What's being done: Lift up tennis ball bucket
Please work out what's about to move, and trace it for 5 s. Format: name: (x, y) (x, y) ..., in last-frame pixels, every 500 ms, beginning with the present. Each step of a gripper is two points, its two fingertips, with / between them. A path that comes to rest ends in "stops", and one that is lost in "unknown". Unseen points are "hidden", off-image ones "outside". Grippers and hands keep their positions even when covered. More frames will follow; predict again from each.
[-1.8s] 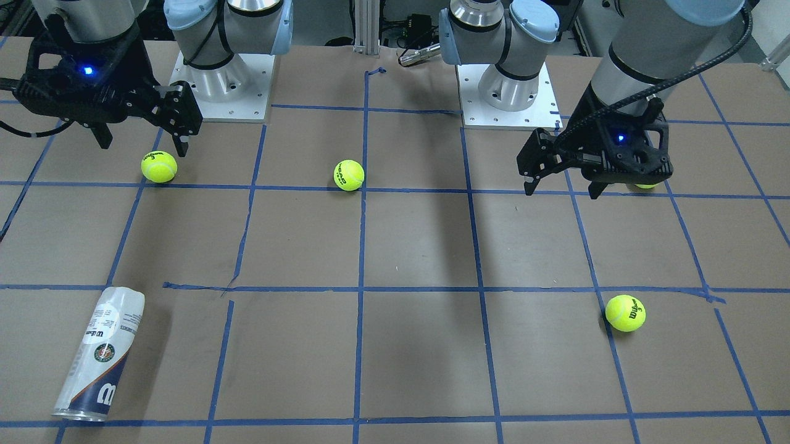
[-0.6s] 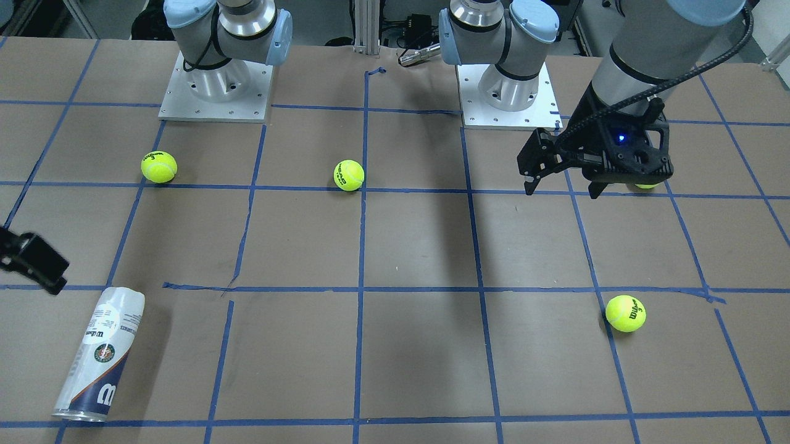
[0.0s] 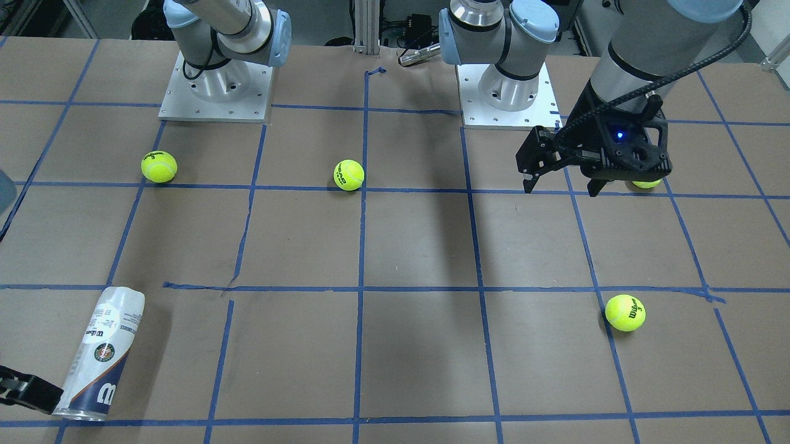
white and blue tennis ball can: (100, 354) (100, 354) (101, 354) (103, 356) (104, 356) hidden hidden (353, 323) (356, 322) (363, 318) (371, 321)
robot's left gripper: (588, 192)/(529, 189) (588, 191)/(529, 188) (588, 191)/(529, 188) (588, 191)/(529, 187) (589, 191)/(530, 188) (591, 190)/(532, 187) (592, 189)/(532, 186) (596, 187)/(536, 184) (599, 187)/(539, 185) stops
robot's right gripper: (60, 410)/outside (100, 406)/(44, 397) (111, 412)/(57, 405) (117, 411)/(65, 405) (115, 414)/(69, 410) (228, 385)/(178, 398) (379, 315)/(353, 349) (411, 293)/(411, 330) (413, 298)/(417, 333) (420, 295)/(423, 330) (426, 292)/(427, 328)

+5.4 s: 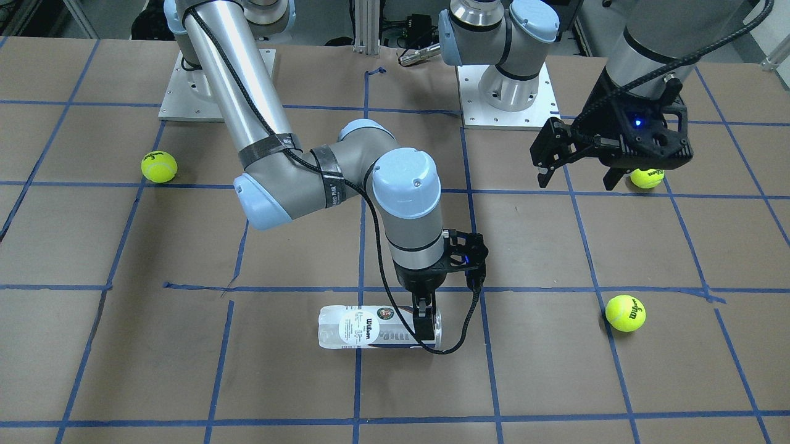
white and blue tennis ball can: (379, 327) (379, 326) (379, 325) (379, 324) (379, 324) (379, 324) (379, 324) (376, 324) (373, 325) (374, 328) (404, 337)
robot's left gripper: (604, 186)/(544, 184) (604, 185)/(544, 183) (612, 186)/(553, 185) (606, 215)/(552, 214) (547, 273)/(502, 266) (508, 308)/(470, 301) (465, 323)/(430, 314) (442, 323)/(409, 313) (415, 318)/(397, 313) (413, 326)/(408, 326) (430, 366)/(427, 367)
robot's right gripper: (429, 287)/(429, 331) (373, 293)/(356, 342) (252, 239)/(197, 282) (201, 194)/(129, 213) (181, 165)/(106, 167) (184, 161)/(112, 159) stops

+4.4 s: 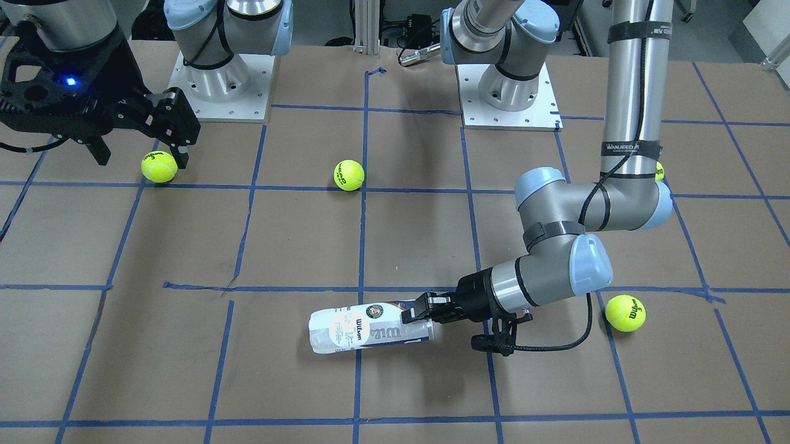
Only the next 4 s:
white and blue tennis ball can: (370, 327) (401, 336) (432, 345) (444, 344) (440, 333) (435, 323) (432, 317) stops
robot's left gripper: (411, 323)/(406, 323) (425, 363)/(423, 364) (451, 359)/(447, 359) (435, 322)/(431, 322) (425, 313)/(420, 312) (440, 306)/(391, 298) (483, 264)/(417, 255) (580, 208)/(511, 207) (596, 186)/(531, 186)

